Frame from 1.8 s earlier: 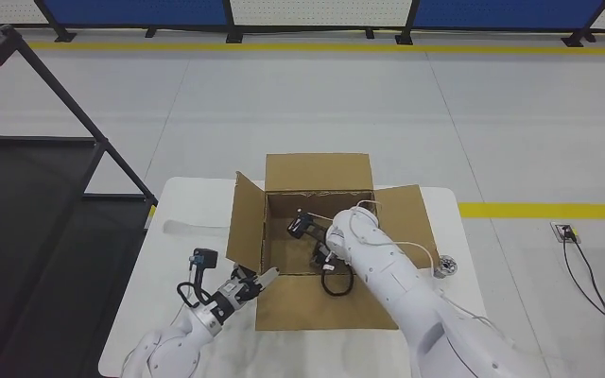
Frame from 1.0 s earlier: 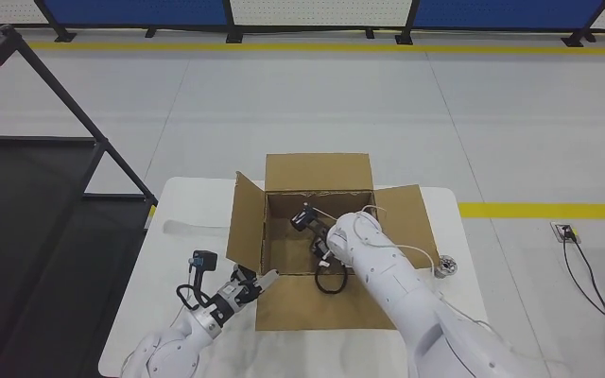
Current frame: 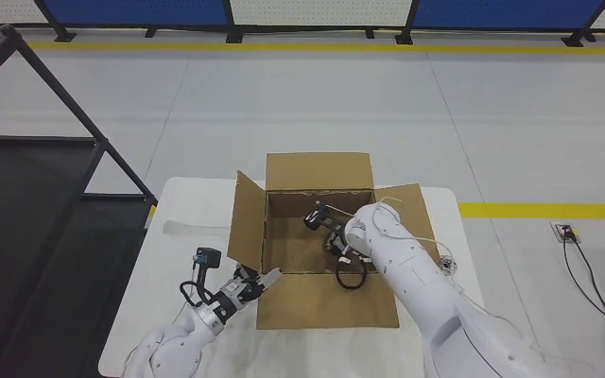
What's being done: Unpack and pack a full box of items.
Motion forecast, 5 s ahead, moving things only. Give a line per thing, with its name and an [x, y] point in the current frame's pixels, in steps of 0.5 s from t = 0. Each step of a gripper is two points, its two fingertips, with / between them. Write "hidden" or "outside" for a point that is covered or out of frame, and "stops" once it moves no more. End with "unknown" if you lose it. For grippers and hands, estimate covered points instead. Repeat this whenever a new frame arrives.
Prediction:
left gripper: [242, 264]/[281, 269] [242, 264]/[281, 268] [239, 263]/[278, 269] [240, 264]/[278, 272] [240, 263]/[278, 271] [240, 263]/[279, 270] [242, 263]/[280, 272] [244, 264]/[283, 273] [243, 264]/[280, 275] [241, 266]/[280, 277] [240, 276]/[284, 278]
right gripper: [325, 249]/[342, 237] [317, 252]/[335, 237] [305, 255]/[325, 237] [308, 246]/[328, 233] [315, 247]/[333, 234] [321, 247]/[338, 234] [327, 247]/[344, 234] [332, 247]/[348, 234] [336, 244]/[351, 232] [330, 241]/[344, 230] [320, 229]/[333, 218]

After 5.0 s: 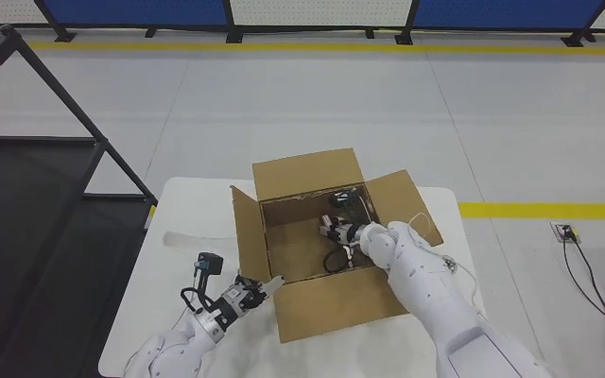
smooth metal cylinder: [327, 222] [317, 212] [324, 215] [337, 224] [370, 244] [414, 267] [418, 276] [422, 285] [427, 290] [433, 290] [433, 290]
left gripper: [240, 276]/[284, 278] [242, 278]/[286, 277] [237, 258]/[275, 265] [225, 244]/[261, 253] [231, 245]/[267, 256] [250, 252]/[287, 269] [232, 245]/[269, 258] [213, 239]/[250, 246] [214, 244]/[250, 253] stops
right gripper: [320, 229]/[333, 218] [308, 218]/[323, 207] [316, 224]/[332, 209] [329, 235]/[346, 218] [361, 253]/[379, 237] [405, 276]/[423, 261] [409, 285]/[426, 271] [413, 295]/[430, 281] [419, 299]/[435, 286] [425, 297]/[440, 285] [426, 297]/[440, 285]

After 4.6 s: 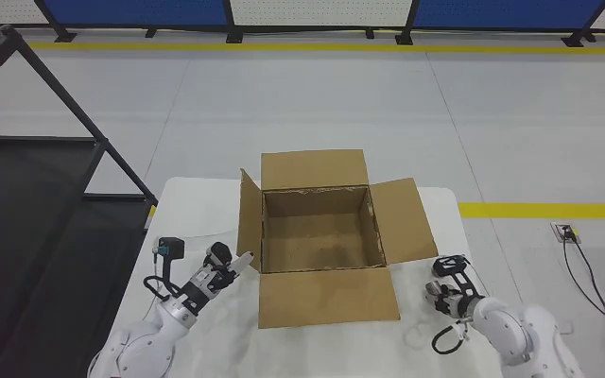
smooth metal cylinder: [434, 289] [433, 290] [432, 291] [428, 294] [421, 297] [421, 298] [428, 296] [437, 290] [447, 281] [457, 273] [458, 271]
right gripper: [426, 297]/[441, 284] [426, 297]/[440, 285] [425, 297]/[439, 286] [423, 300]/[436, 289] [419, 305]/[430, 292] [418, 304]/[429, 291] [424, 302]/[437, 290] [432, 297]/[445, 285] [443, 288]/[454, 277] [453, 280]/[463, 269] [455, 279]/[465, 267]

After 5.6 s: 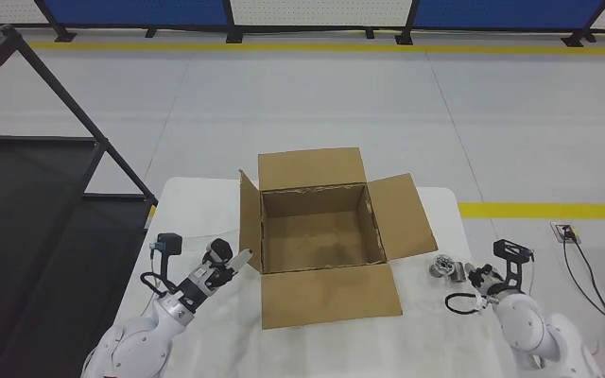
cardboard box: [319, 232] [319, 232] [319, 232] [313, 233] [307, 233] stops
left gripper: [219, 240]/[251, 250] [219, 240]/[251, 250] [215, 241]/[248, 251] [207, 237]/[240, 247] [200, 232]/[232, 242] [202, 232]/[233, 243] [224, 232]/[257, 248] [229, 233]/[263, 249] [231, 233]/[265, 250] [223, 232]/[256, 247] [209, 230]/[242, 241]
right gripper: [467, 267]/[483, 266] [440, 253]/[459, 249] [410, 258]/[428, 244] [391, 268]/[412, 252] [372, 278]/[396, 259] [368, 283]/[397, 263] [421, 287]/[458, 270] [434, 287]/[471, 270] [437, 285]/[473, 268] [441, 284]/[473, 267] [447, 282]/[466, 266]

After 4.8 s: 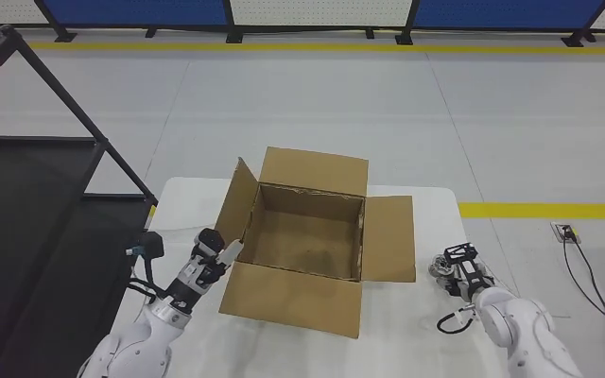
smooth metal cylinder: [455, 272] [455, 271] [465, 260] [451, 232] [395, 214] [371, 216] [353, 217] hidden hidden hidden hidden
left gripper: [210, 230]/[242, 241] [209, 230]/[241, 242] [198, 228]/[230, 238] [180, 230]/[208, 236] [182, 236]/[206, 244] [204, 230]/[227, 234] [217, 226]/[240, 225] [197, 230]/[217, 223] [189, 232]/[207, 222] [187, 233]/[204, 224] [185, 234]/[202, 225]
right gripper: [444, 283]/[471, 266] [451, 281]/[459, 265] [458, 267]/[470, 254] [442, 241]/[457, 228] [388, 222]/[403, 208] [365, 224]/[379, 210] [343, 228]/[357, 213] [324, 236]/[339, 224] [323, 250]/[337, 238] [328, 259]/[341, 249] [325, 262]/[344, 249]

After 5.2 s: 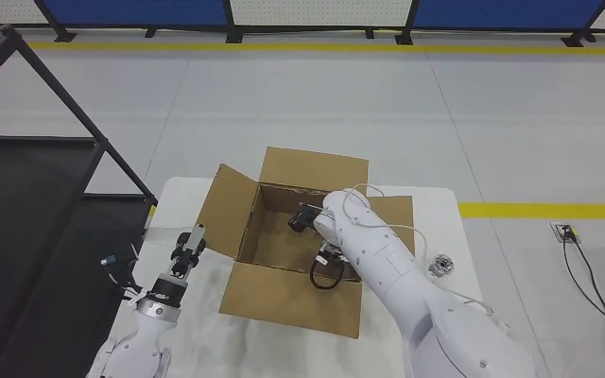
left gripper: [185, 234]/[202, 225] [187, 230]/[206, 221] [192, 226]/[211, 217] [197, 224]/[216, 215] [205, 226]/[226, 219] [209, 227]/[231, 219] [211, 226]/[234, 219] [215, 225]/[239, 218] [215, 226]/[238, 218] [219, 224]/[242, 217] [224, 221]/[249, 214]
right gripper: [323, 263]/[345, 248] [313, 243]/[337, 215] [308, 232]/[329, 197] [305, 226]/[323, 187] [304, 225]/[322, 185] [308, 220]/[319, 175] [311, 222]/[318, 175] [307, 226]/[310, 177] [299, 238]/[297, 184] [312, 251]/[317, 196] [372, 247]/[396, 197]

